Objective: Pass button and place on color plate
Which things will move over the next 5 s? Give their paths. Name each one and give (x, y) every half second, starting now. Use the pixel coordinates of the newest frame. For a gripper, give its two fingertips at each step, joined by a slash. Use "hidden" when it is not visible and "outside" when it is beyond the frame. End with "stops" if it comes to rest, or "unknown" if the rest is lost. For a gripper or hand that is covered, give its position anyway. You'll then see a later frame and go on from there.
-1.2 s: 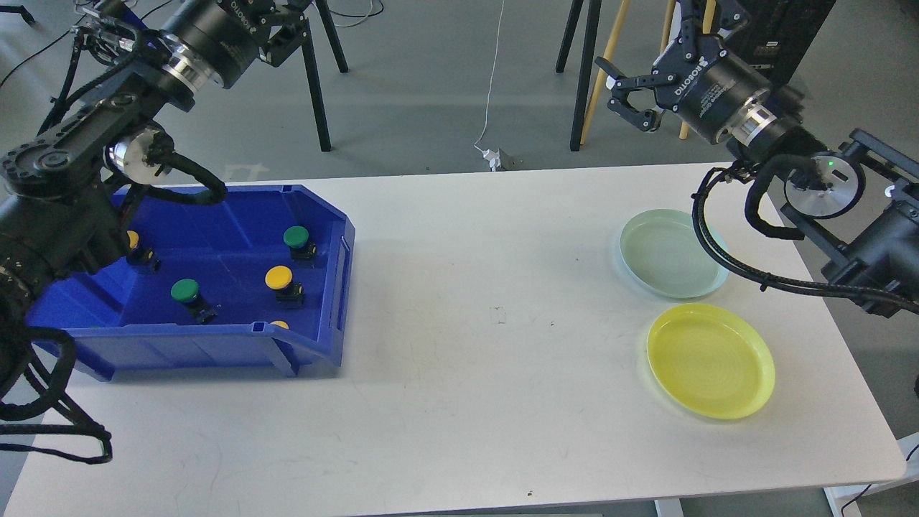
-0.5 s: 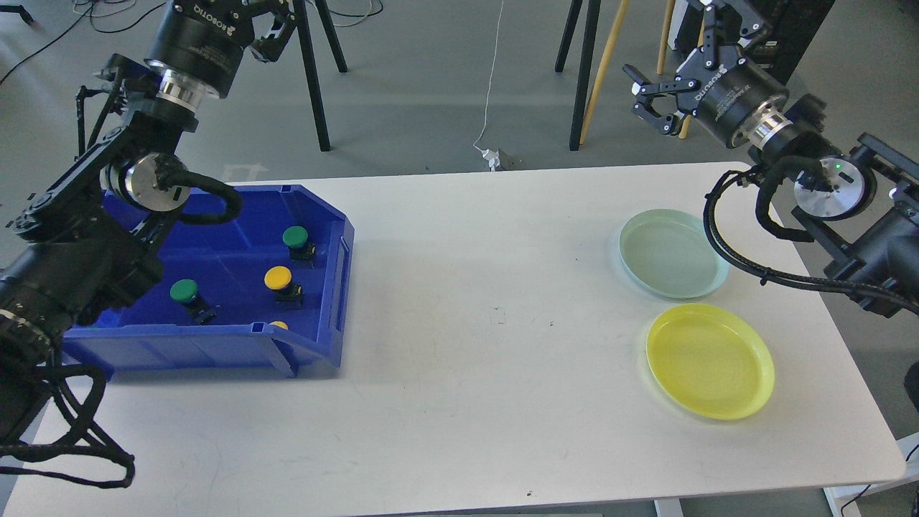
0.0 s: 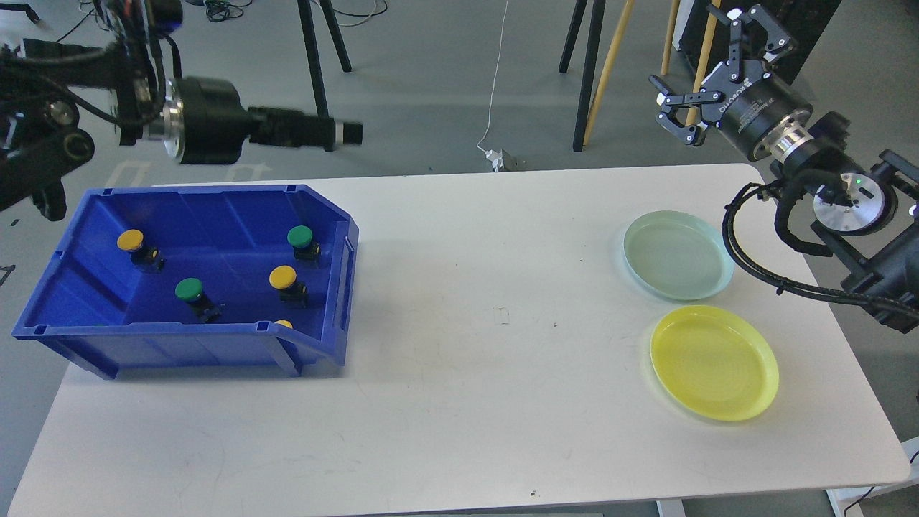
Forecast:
yellow push button: (287, 286) (287, 286) (287, 286) (287, 286) (274, 254) (317, 172) (468, 107) (545, 139) (557, 146) (556, 146) (650, 203)
robot's left gripper: (346, 160)/(305, 152) (288, 275)/(251, 241) (300, 294)/(263, 262) (299, 287)/(271, 266) (288, 276)/(286, 275) (268, 169)/(265, 167) (488, 92)/(487, 96) (534, 141)/(533, 145) (534, 141)/(533, 145) (534, 140)/(533, 145) (524, 100)/(514, 152)
robot's right gripper: (710, 8)/(655, 73) (742, 46)/(688, 105) (746, 55)/(692, 113) (745, 59)/(692, 117) (752, 72)/(699, 128) (780, 57)/(719, 112) (749, 77)/(696, 144) (656, 94)/(613, 163) (593, 111)/(568, 164) (568, 138)/(567, 138) (597, 143)/(597, 144)

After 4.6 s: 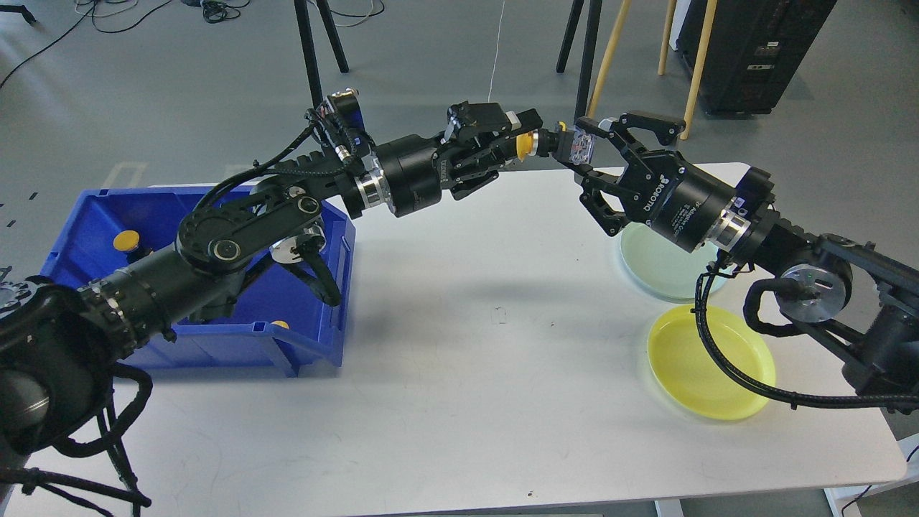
yellow push button: (554, 146) (689, 227) (796, 358) (680, 348) stops
green push button: hidden (194, 300) (194, 300) (194, 300) (194, 300) (217, 261) (244, 216) (447, 154) (549, 153) (550, 157) (573, 162)
robot's left gripper: (534, 123)/(524, 159) (492, 86)/(484, 138) (264, 188)/(218, 170) (193, 290)/(146, 260) (201, 304)/(158, 282) (182, 291)/(181, 290) (221, 203)/(220, 203) (467, 87)/(466, 89) (526, 155)/(524, 157) stops
robot's right gripper: (568, 137)/(568, 137) (650, 174)/(650, 174) (813, 338)/(806, 368) (815, 288)/(792, 346) (835, 256)/(803, 313) (836, 259)/(804, 316) (851, 225)/(812, 284) (750, 108)/(711, 179) (611, 113)/(585, 182) (558, 127)/(543, 186) (546, 147)/(546, 148)

